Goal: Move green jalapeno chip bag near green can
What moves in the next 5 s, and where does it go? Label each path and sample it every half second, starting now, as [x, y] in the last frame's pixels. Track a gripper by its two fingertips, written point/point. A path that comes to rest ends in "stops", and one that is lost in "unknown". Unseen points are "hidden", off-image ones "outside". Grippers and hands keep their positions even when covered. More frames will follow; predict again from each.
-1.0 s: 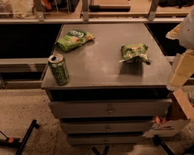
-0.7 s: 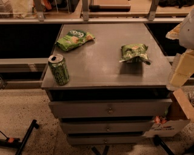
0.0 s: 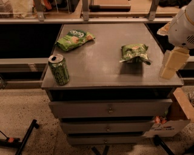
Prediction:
green jalapeno chip bag: [135, 54] [135, 54] [135, 54] [135, 54] [132, 53] [129, 52] [130, 51] [132, 50] [134, 49] [131, 43] [126, 36]
robot gripper: [162, 80]/[157, 33] [155, 72]/[153, 29] [148, 69]/[148, 30] [143, 68]/[144, 35] [138, 65]/[138, 46] [136, 61]/[135, 55] [135, 60]/[135, 55] [139, 55]/[139, 51] [142, 50]/[142, 46] [140, 41]/[141, 37] [136, 32]/[137, 28]

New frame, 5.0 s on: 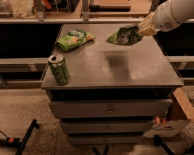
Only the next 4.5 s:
green jalapeno chip bag: [126, 36] [118, 36] [108, 40] [99, 45] [89, 51] [88, 51] [86, 52] [85, 55] [84, 57] [82, 61]
robot gripper: [136, 32]/[137, 28] [129, 31]/[129, 27] [119, 33]/[120, 28] [109, 37]/[110, 32] [99, 42]/[99, 37] [97, 43]/[98, 38] [95, 44]/[96, 39] [93, 47]/[94, 42] [92, 49]/[93, 44] [92, 57]/[92, 39]

